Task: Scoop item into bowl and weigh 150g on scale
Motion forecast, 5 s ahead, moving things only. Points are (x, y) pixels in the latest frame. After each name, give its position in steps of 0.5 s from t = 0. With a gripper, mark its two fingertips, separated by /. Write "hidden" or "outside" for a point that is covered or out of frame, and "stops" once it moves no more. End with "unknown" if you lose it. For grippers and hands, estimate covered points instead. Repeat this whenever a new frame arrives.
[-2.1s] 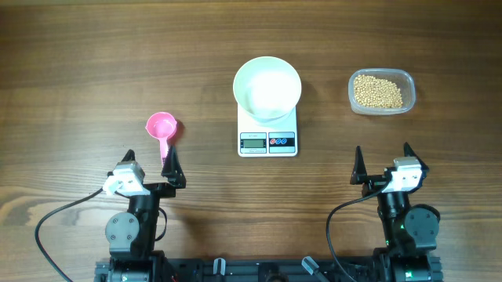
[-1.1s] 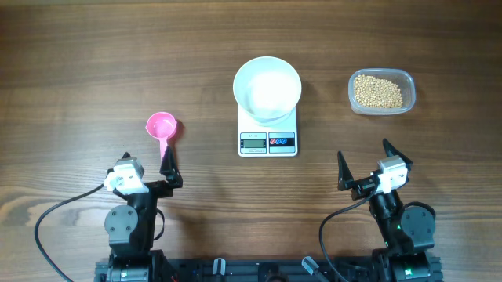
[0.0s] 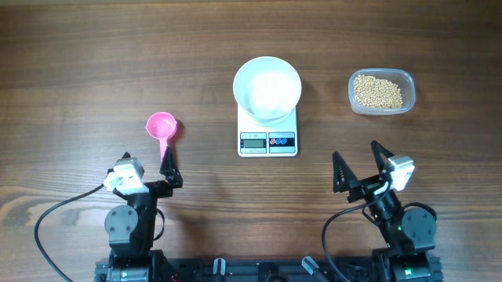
robot's left gripper: (129, 154)/(168, 148) (129, 154)/(168, 148) (145, 146)/(183, 150) (152, 144)/(188, 150) (156, 145)/(192, 154) (140, 159)/(181, 155) (143, 162)/(183, 157) (149, 169)/(186, 158) (154, 182)/(189, 165) (141, 177)/(175, 155) (154, 170)/(182, 153)
robot's right gripper: (336, 153)/(371, 142) (349, 148)/(386, 131) (367, 133)/(418, 118) (369, 109)/(427, 89) (372, 119)/(427, 108) (364, 119)/(415, 111) (356, 122)/(404, 110) (355, 122)/(403, 110) (349, 128)/(395, 117) (336, 132)/(376, 123) (333, 133)/(372, 123)

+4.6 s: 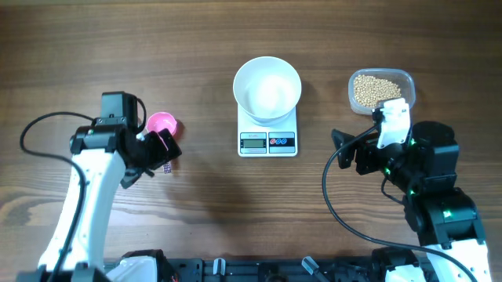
pink measuring scoop: (162, 133) (162, 133) (162, 133) (162, 133) (163, 133) (163, 133) (163, 133) (163, 132) (162, 109) (185, 65) (239, 44)
robot's left gripper: (141, 173)/(175, 152) (156, 170)/(183, 155) (156, 163)/(177, 151) (164, 161)/(181, 151) (162, 157)/(175, 148) (168, 152)/(177, 146) (170, 151)/(175, 148) (174, 146)/(175, 146) (176, 130)/(176, 130) (202, 68)/(202, 68) (257, 52)/(257, 52)
robot's right gripper: (334, 133)/(373, 123) (333, 132)/(372, 123) (333, 132)/(372, 122) (333, 131)/(372, 122) (333, 131)/(372, 122) (333, 131)/(372, 122) (333, 132)/(372, 122) (331, 133)/(370, 122) (330, 123)/(367, 118) (319, 103)/(334, 109) (315, 94)/(316, 104)

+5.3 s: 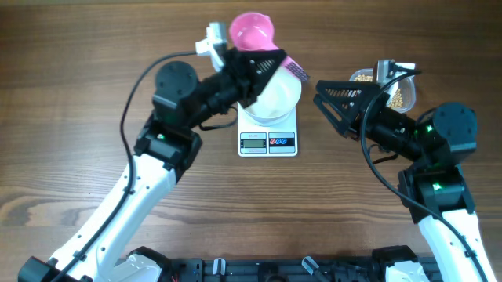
pink measuring scoop: (260, 39) (267, 42) (267, 43) (271, 46) (273, 48) (273, 47) (273, 45) (286, 40) (320, 29) (367, 45) (409, 73)
robot's left gripper: (282, 53)/(282, 53) (291, 54)/(291, 54) (292, 55)/(292, 55) (297, 61)/(297, 60) (297, 61)/(297, 60) (297, 61)/(297, 60) (297, 61)/(297, 61) (296, 70)/(301, 52) (281, 82)/(292, 68) (249, 99)/(268, 90) (263, 135)/(264, 135)
robot's right gripper: (318, 85)/(315, 96) (312, 77)/(310, 86) (312, 72)/(309, 81) (311, 69)/(309, 77) (311, 71)/(309, 75) (308, 73)/(306, 77) (307, 75)/(307, 75) (308, 73)/(308, 73) (346, 63)/(346, 63) (387, 70)/(387, 70) (424, 95)/(424, 95)

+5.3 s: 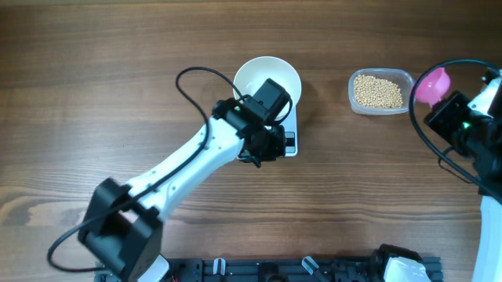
robot's left gripper: (273, 154)/(273, 154) (276, 142)/(276, 142) (277, 140)/(277, 140) (273, 140)/(273, 140) (274, 139)/(274, 139) (273, 140)/(273, 140) (274, 142)/(274, 142) (274, 142)/(274, 142) (274, 142)/(274, 142) (274, 142)/(274, 142) (287, 127)/(287, 127)
robot's right gripper: (437, 107)/(437, 107) (441, 108)/(442, 108) (441, 107)/(441, 107) (442, 104)/(442, 105) (442, 104)/(442, 104) (443, 101)/(443, 102) (444, 100)/(444, 100) (444, 99)/(444, 100) (444, 99)/(444, 100) (444, 100)/(444, 100) (442, 104)/(442, 104)

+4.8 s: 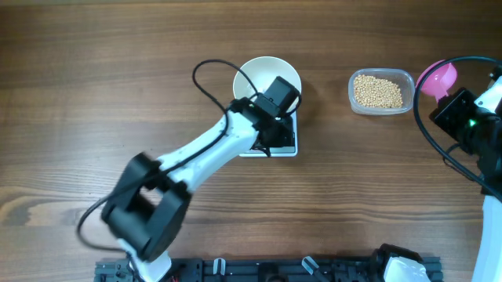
pink measuring scoop: (438, 83) (436, 88) (431, 86) (429, 84) (425, 93) (418, 91) (410, 86) (402, 81) (400, 82) (398, 85) (395, 88)
robot's left gripper: (281, 137)/(281, 137) (273, 112)/(273, 112) (177, 80)/(177, 80) (129, 78)/(129, 78) (102, 82)/(102, 82) (124, 81)/(124, 81) (132, 86)/(132, 86) stops
robot's right gripper: (443, 102)/(443, 102) (441, 105)/(442, 106) (439, 105)/(439, 105) (436, 104)/(436, 104) (432, 108)/(432, 108) (442, 95)/(442, 95) (420, 90)/(421, 90) (414, 91)/(415, 91) (412, 94)/(412, 94) (409, 94)/(410, 94) (404, 95)/(404, 95)

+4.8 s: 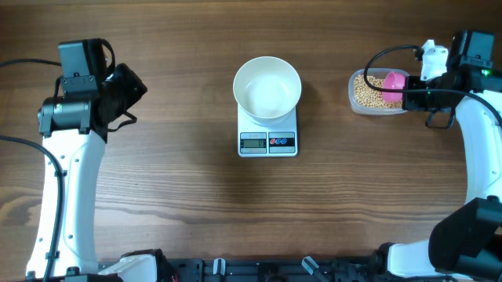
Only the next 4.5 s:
pink measuring scoop: (396, 89) (392, 88) (387, 88) (383, 87) (380, 87) (381, 88) (384, 86) (375, 85) (371, 86) (364, 86)
clear container of soybeans: (381, 92) (381, 92) (381, 92) (379, 89) (377, 88) (376, 89) (376, 87) (372, 86) (368, 86) (361, 85)
robot's right gripper: (407, 96)/(407, 96) (399, 99)/(400, 99) (392, 99)/(393, 99) (385, 104)/(385, 104) (382, 103)/(383, 103) (390, 105)/(390, 106) (394, 104)/(394, 104) (376, 104)/(376, 104) (379, 103)/(379, 103) (371, 103)/(371, 103)

